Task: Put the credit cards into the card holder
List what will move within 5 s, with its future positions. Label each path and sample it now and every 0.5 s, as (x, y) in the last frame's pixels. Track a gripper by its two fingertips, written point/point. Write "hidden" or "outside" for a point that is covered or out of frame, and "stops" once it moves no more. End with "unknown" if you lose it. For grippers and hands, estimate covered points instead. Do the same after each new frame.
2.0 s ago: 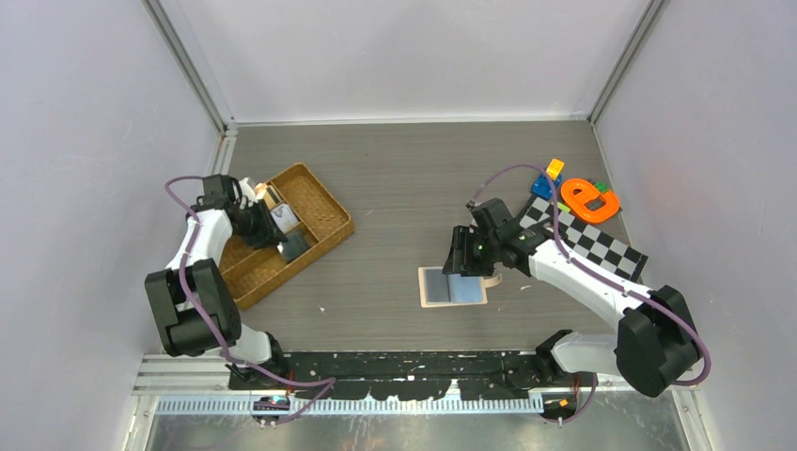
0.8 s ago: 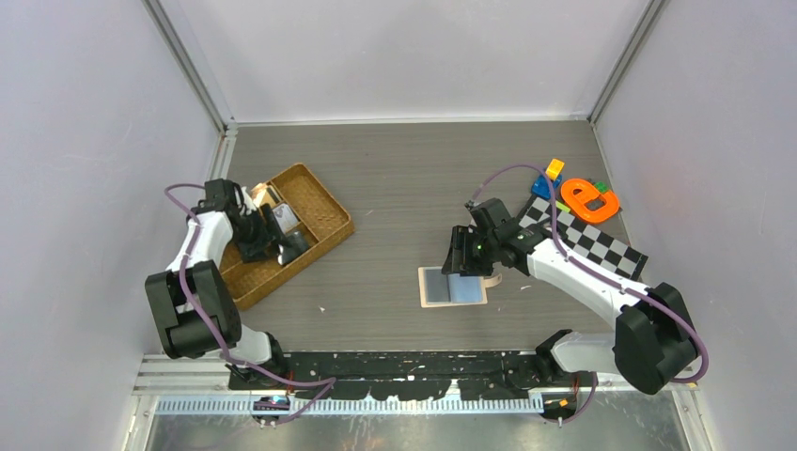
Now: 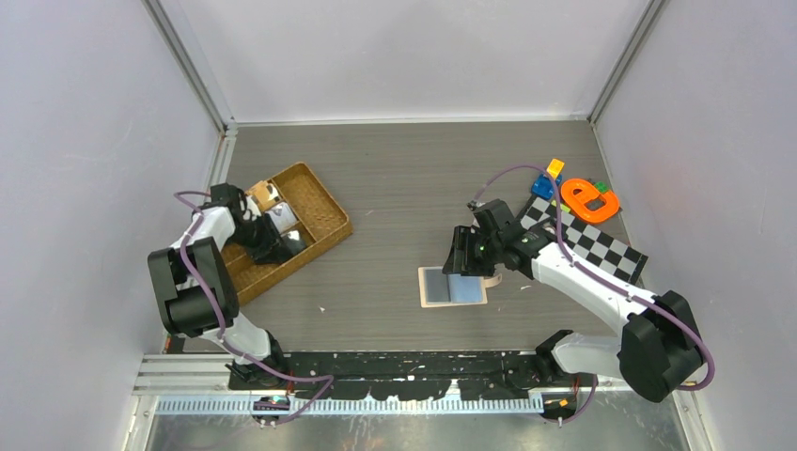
black credit card: (290, 244) (290, 244) (291, 244) (289, 244) (288, 244) (284, 243) (282, 240) (284, 229) (356, 217) (404, 237) (424, 253)
robot's left gripper: (281, 260)/(290, 254) (280, 251)/(281, 251) (274, 259)/(288, 249) (273, 255)/(282, 248) (275, 250)/(277, 248) (274, 246)/(274, 246) (275, 237)/(275, 237) (278, 226)/(278, 226) (345, 215)/(346, 215) (397, 240)/(397, 240) (401, 237)/(411, 241)
robot's right gripper: (445, 271)/(461, 272) (445, 271)/(461, 273) (445, 272)/(461, 273) (445, 272)/(461, 274) (445, 273)/(461, 275) (445, 273)/(461, 275) (445, 273)/(462, 275) (447, 265)/(464, 267) (434, 245)/(448, 247) (417, 246)/(426, 245) (428, 246)/(428, 246)

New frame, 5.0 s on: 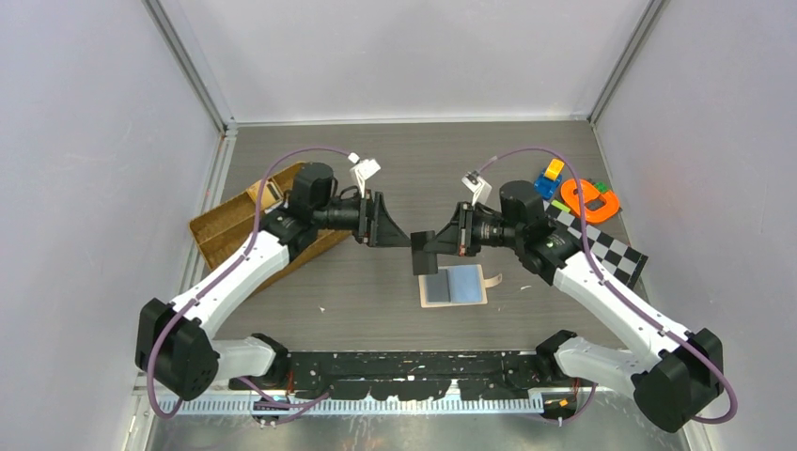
black credit card: (423, 253) (458, 269) (461, 277) (456, 282) (453, 284) stops
robot's left gripper: (402, 238)/(411, 242) (411, 274)/(431, 273) (410, 286)/(427, 283) (413, 285)/(425, 283) (417, 282)/(425, 281) (418, 282)/(421, 282) (419, 280)/(420, 280) stops
robot's right gripper: (426, 246)/(426, 246) (467, 266)/(467, 266) (464, 272)/(464, 272) (457, 277)/(457, 277) stops

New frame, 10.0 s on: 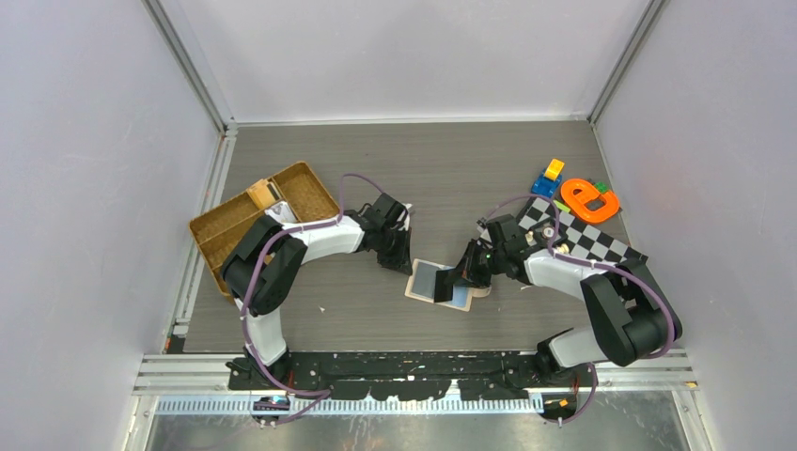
black credit card: (443, 285) (442, 283) (442, 283) (442, 283) (442, 282) (440, 281) (449, 280) (460, 282) (471, 285) stops
tan card holder with blue sleeves: (440, 285) (440, 285) (440, 285) (440, 285) (440, 285) (439, 284) (447, 284) (459, 285) (470, 286) stops
robot's left gripper: (409, 271)/(409, 271) (408, 271)/(409, 271) (408, 270)/(408, 271) (408, 271)/(408, 271) (407, 271)/(408, 271) (407, 271)/(407, 271) (407, 272)/(407, 272) (389, 276)/(403, 276) (394, 275)/(412, 274) (424, 280)/(437, 278) (437, 280)/(441, 280)
robot's right gripper: (448, 281)/(448, 281) (446, 279)/(446, 279) (447, 279)/(447, 279) (447, 279)/(447, 279) (446, 278)/(446, 278) (441, 277)/(441, 277) (443, 274)/(450, 277) (457, 275)/(478, 281) (465, 273)/(484, 278) (470, 286)/(486, 291) (466, 283)/(477, 286)

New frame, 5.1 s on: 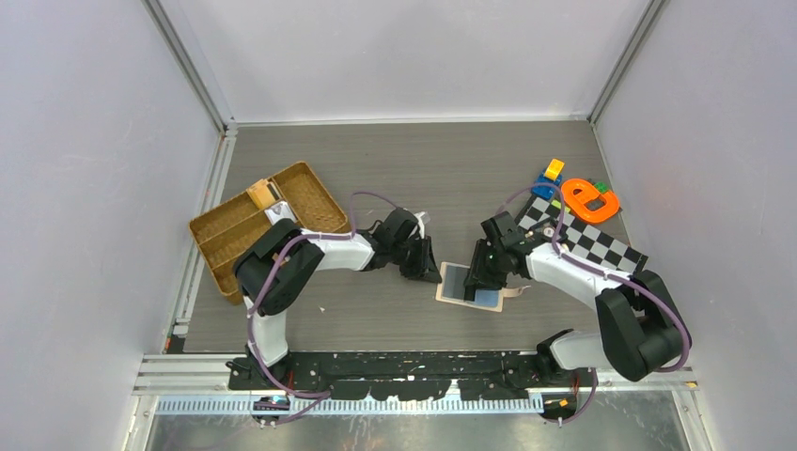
black credit card: (470, 285) (462, 284) (451, 283) (448, 282) stops
robot's left gripper: (438, 280)/(441, 280) (439, 281)/(441, 280) (434, 280)/(437, 280) (420, 281)/(431, 281) (416, 282)/(428, 282) (416, 283)/(428, 282) (423, 285)/(432, 285) stops
robot's right gripper: (466, 283)/(476, 286) (459, 282)/(467, 285) (453, 282)/(461, 284) (455, 265)/(475, 269) (471, 283)/(488, 287) (473, 288)/(484, 290) (459, 284)/(463, 285) (462, 282)/(471, 285) (465, 289)/(481, 293) stops

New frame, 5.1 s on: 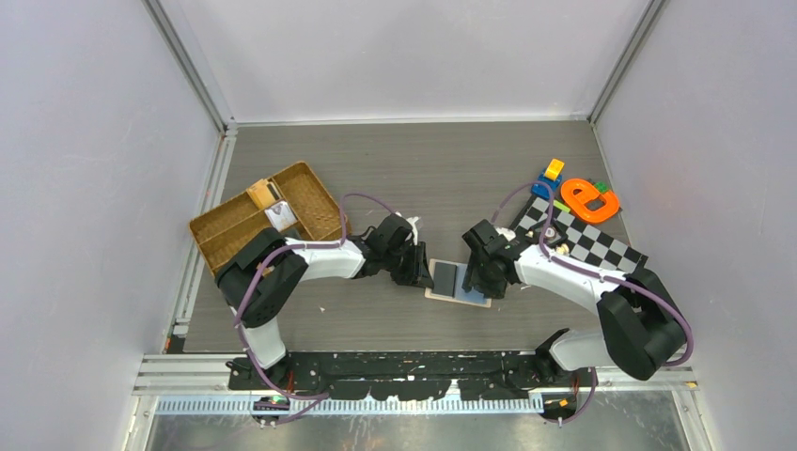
robot's left gripper: (426, 285)/(433, 285) (426, 285)/(433, 285) (426, 285)/(433, 285) (421, 285)/(430, 285) (391, 281)/(407, 281) (308, 240)/(338, 236) (269, 252)/(294, 238) (270, 248)/(286, 236) (274, 245)/(283, 239) (269, 248)/(274, 244) (273, 243)/(275, 241)
robot's right gripper: (468, 290)/(485, 295) (469, 291)/(473, 293) (454, 289)/(456, 289) (442, 284)/(445, 285) (421, 267)/(429, 270) (419, 240)/(438, 245) (440, 238)/(461, 245) (444, 242)/(464, 249) stops

